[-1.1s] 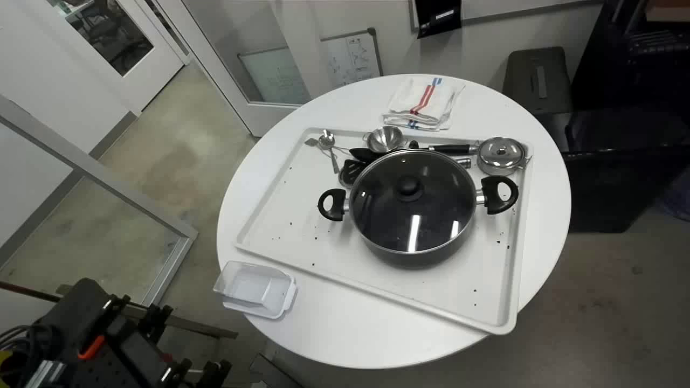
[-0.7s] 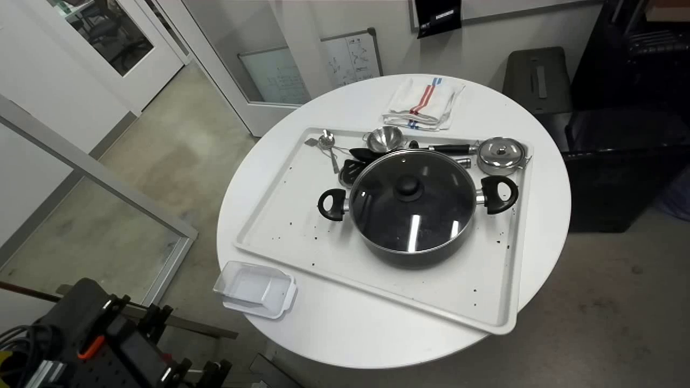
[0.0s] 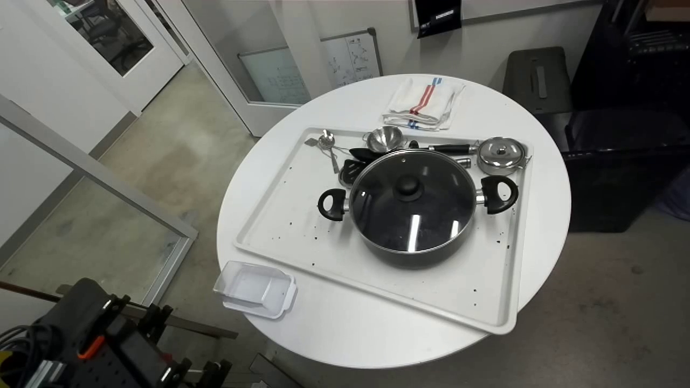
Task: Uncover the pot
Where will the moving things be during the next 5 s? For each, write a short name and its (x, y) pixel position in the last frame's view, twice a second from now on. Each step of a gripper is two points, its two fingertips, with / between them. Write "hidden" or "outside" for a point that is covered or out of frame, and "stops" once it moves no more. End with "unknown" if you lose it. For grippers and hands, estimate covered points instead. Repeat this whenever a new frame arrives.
gripper: outside (66, 39)/outside (357, 43)/(212, 92) (442, 54)/(331, 94) (444, 107)/(366, 133) (459, 136)/(394, 158) (443, 138)/(391, 159) (432, 152)/(388, 172) (438, 159)/(395, 179) (435, 164)/(393, 183) (433, 173)/(392, 191)

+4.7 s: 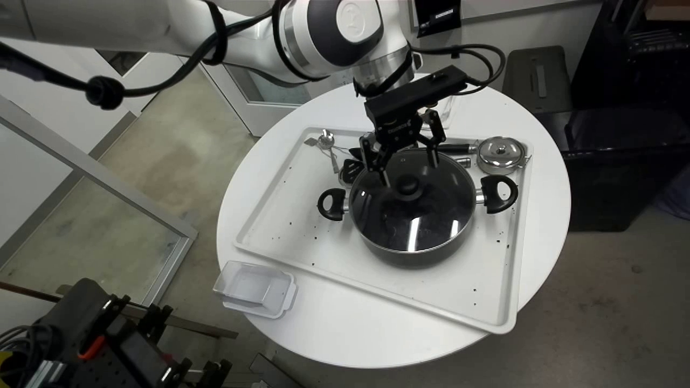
glass lid with black knob: (412, 200) (412, 200) (415, 198) (416, 198) (417, 200) (422, 201) (422, 185) (379, 165) (338, 158) (314, 167) (303, 175)
gripper: (433, 169)/(391, 187) (433, 176)/(393, 194) (429, 181)/(399, 196) (424, 181)/(402, 192) (423, 183)/(402, 195) (427, 189)/(404, 200) (431, 167)/(406, 180) (385, 144)/(366, 159) (337, 137)/(323, 151) (312, 147)/(301, 161) (301, 156)/(292, 169)

